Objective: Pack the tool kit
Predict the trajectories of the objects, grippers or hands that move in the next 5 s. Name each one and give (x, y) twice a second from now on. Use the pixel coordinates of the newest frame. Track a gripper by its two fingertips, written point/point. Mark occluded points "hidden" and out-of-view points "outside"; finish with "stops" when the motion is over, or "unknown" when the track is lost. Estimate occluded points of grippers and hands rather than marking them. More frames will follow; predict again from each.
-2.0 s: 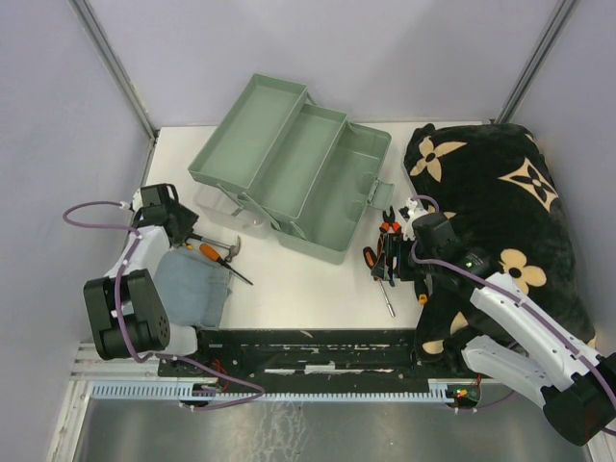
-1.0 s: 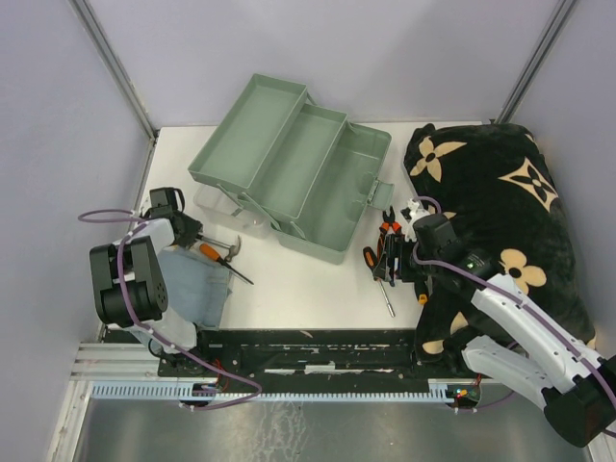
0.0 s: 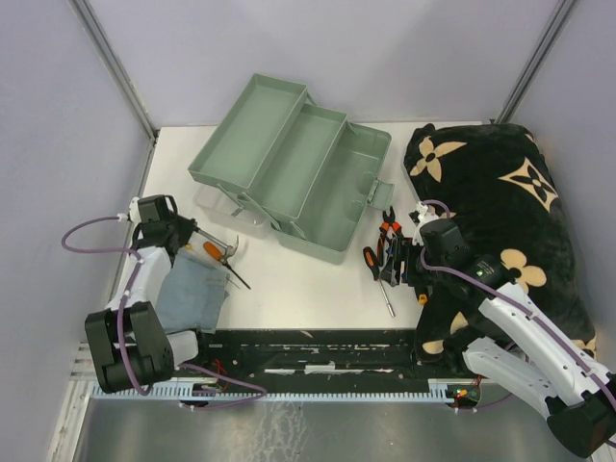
claw hammer with black handle: (204, 235) (186, 198) (169, 160) (220, 102) (244, 116) (252, 125) (254, 132) stops
robot's left gripper: (192, 225)/(192, 224) (172, 220)/(172, 218) (157, 158)/(158, 157) (218, 91)/(219, 90) (252, 112)/(253, 113) (252, 115)/(262, 116) (250, 118)/(264, 119) (191, 178)/(210, 169) (184, 244)/(205, 224) (181, 244)/(194, 224) (183, 249)/(193, 230)
robot's right gripper: (381, 275)/(402, 275) (381, 274)/(402, 275) (381, 274)/(402, 275) (378, 272)/(398, 274) (378, 271)/(399, 273) (378, 272)/(399, 273) (378, 272)/(400, 274) (382, 269)/(406, 270) (387, 267)/(411, 269) stops

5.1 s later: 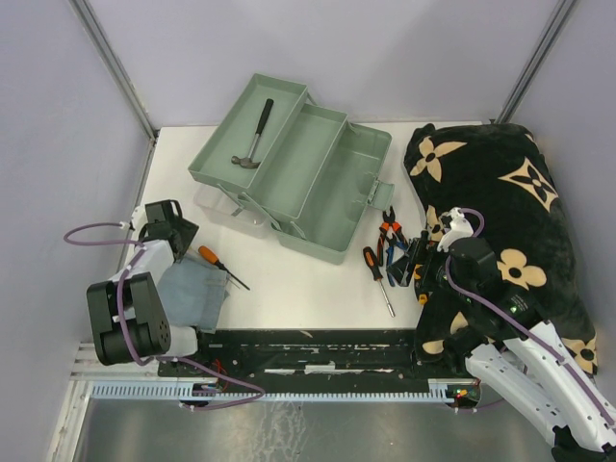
yellow and black T-handle hex key: (200, 254) (200, 254) (200, 254) (196, 250) (190, 243) (184, 236) (196, 207) (209, 176) (224, 130) (242, 111) (254, 129)
robot's left gripper: (182, 249)/(192, 230) (183, 252)/(191, 237) (184, 245)/(188, 237) (188, 238)/(188, 238) (180, 239)/(180, 239) (162, 225)/(162, 225) (152, 199)/(152, 199) (174, 175)/(174, 175) (230, 101)/(230, 101) (237, 58)/(237, 58) (248, 101)/(265, 105)

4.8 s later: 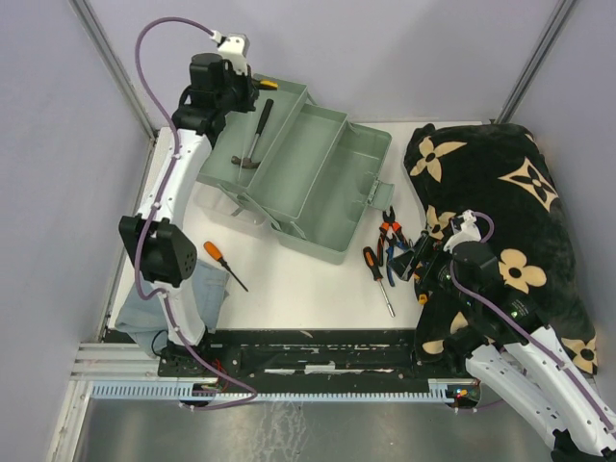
yellow and black T-handle hex key: (251, 121) (257, 136) (257, 138) (256, 138) (250, 139) stops
robot's left gripper: (257, 91)/(257, 91) (238, 93)/(264, 99) (247, 107)/(270, 111) (242, 134)/(258, 136) (235, 130)/(254, 131) (220, 167)/(243, 163) (193, 221)/(217, 209) (208, 263)/(225, 245) (207, 266)/(224, 248) stops
robot's right gripper: (389, 261)/(414, 269) (386, 261)/(411, 269) (387, 262)/(412, 270) (391, 264)/(415, 272) (391, 266)/(416, 274) (392, 266)/(417, 272) (397, 263)/(424, 272) (392, 272)/(419, 281) stops

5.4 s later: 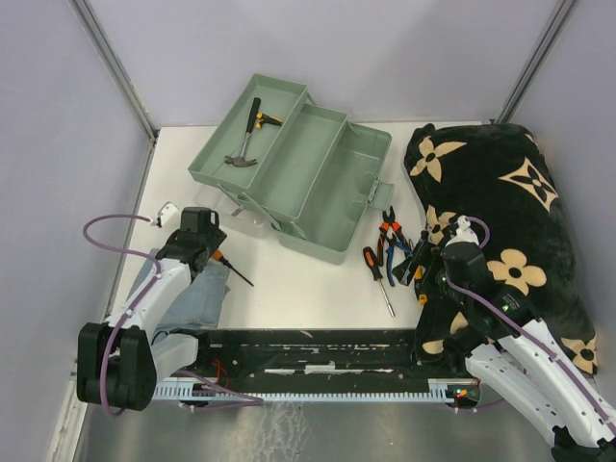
orange-handled screwdriver: (227, 264) (226, 261) (223, 255) (225, 253) (248, 261) (269, 254) (290, 229) (300, 182) (297, 176) (290, 180) (286, 181)
robot's left gripper: (201, 251)/(216, 233) (208, 259)/(221, 245) (212, 254)/(217, 250) (207, 237)/(211, 232) (246, 239)/(250, 237) (260, 224)/(264, 225) (297, 207)/(302, 211) (310, 153)/(316, 155) (300, 161)/(306, 163) (291, 156)/(308, 164) (287, 194)/(304, 201)
robot's right gripper: (394, 270)/(421, 280) (394, 271)/(421, 280) (395, 271)/(422, 281) (391, 271)/(418, 280) (354, 279)/(374, 278) (351, 277)/(372, 274) (358, 275)/(381, 272) (375, 277)/(399, 275) (380, 278)/(406, 277) (384, 281)/(415, 282) (381, 284)/(406, 285)

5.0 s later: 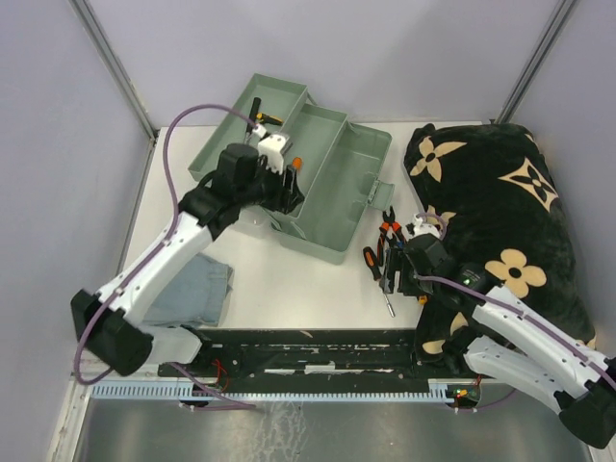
black and orange driver with silver shaft: (379, 280) (379, 280) (379, 281) (378, 281) (375, 283) (373, 280) (375, 264) (341, 211) (312, 183) (301, 178) (297, 181)
robot's left gripper: (287, 190)/(304, 198) (268, 236)/(286, 244) (265, 232)/(284, 238) (264, 230)/(283, 236) (273, 233)/(290, 237) (280, 234)/(297, 238) (241, 223)/(266, 227) (214, 228)/(245, 227) (204, 231)/(238, 228) (197, 233)/(230, 226) (197, 232)/(230, 226)
robot's right gripper: (381, 283)/(407, 284) (376, 292)/(395, 293) (375, 290)/(387, 289) (378, 289)/(381, 288) (377, 294)/(377, 294) (371, 290)/(371, 290) (373, 273)/(373, 273) (339, 219)/(340, 219) (305, 192)/(305, 192) (300, 180)/(301, 180) (290, 178)/(298, 181)

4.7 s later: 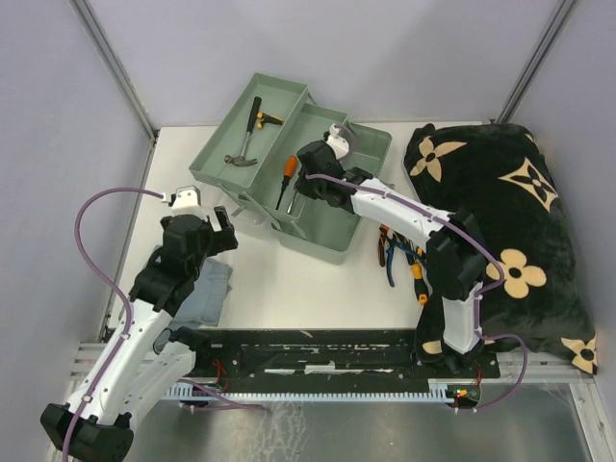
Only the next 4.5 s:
blue-handled pliers: (400, 258) (400, 258) (400, 258) (400, 258) (400, 258) (400, 258) (400, 258) (400, 258) (399, 258) (386, 257)
robot's right gripper: (301, 183)/(301, 183) (290, 178)/(300, 182) (304, 166)/(319, 169) (389, 209)/(420, 218) (409, 230)/(429, 235) (418, 240)/(430, 242) (419, 244)/(431, 246) (416, 246)/(428, 249) (415, 246)/(426, 248) (406, 249)/(415, 250)

